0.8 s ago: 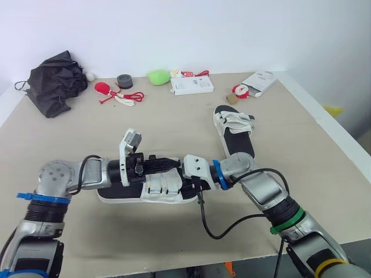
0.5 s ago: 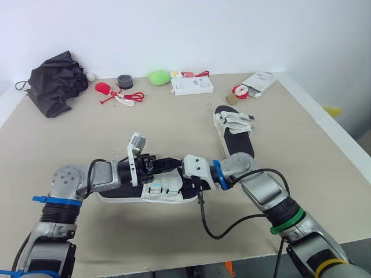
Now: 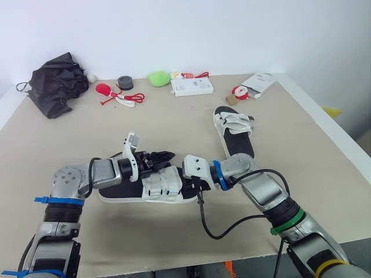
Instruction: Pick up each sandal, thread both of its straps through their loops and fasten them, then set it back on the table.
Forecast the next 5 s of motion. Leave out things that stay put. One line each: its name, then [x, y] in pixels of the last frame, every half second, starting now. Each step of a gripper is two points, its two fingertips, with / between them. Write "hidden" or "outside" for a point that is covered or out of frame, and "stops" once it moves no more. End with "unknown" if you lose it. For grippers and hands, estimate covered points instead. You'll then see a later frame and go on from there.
white sandal with black footbed: [148, 184] [148, 184] [152, 185] [152, 185] [152, 189] [154, 187] [154, 184] [143, 177] [119, 167] [95, 156] [80, 150]
left gripper: [175, 154]/[171, 164] [165, 123]/[161, 135] [140, 167]/[143, 178] [145, 185]/[144, 202] [148, 189]/[148, 202] [157, 190]/[161, 206] [163, 187]/[170, 200] [157, 177]/[164, 184] [137, 170]/[144, 173] [117, 162]/[124, 162] [106, 158]/[112, 156]
right gripper: [179, 186]/[179, 190] [179, 186]/[179, 190] [199, 178]/[199, 180] [204, 184]/[204, 186] [206, 183]/[206, 186] [207, 179]/[207, 182] [206, 176]/[206, 179] [200, 172]/[200, 175] [192, 165]/[192, 167] [184, 157]/[184, 160] [179, 152]/[179, 155]

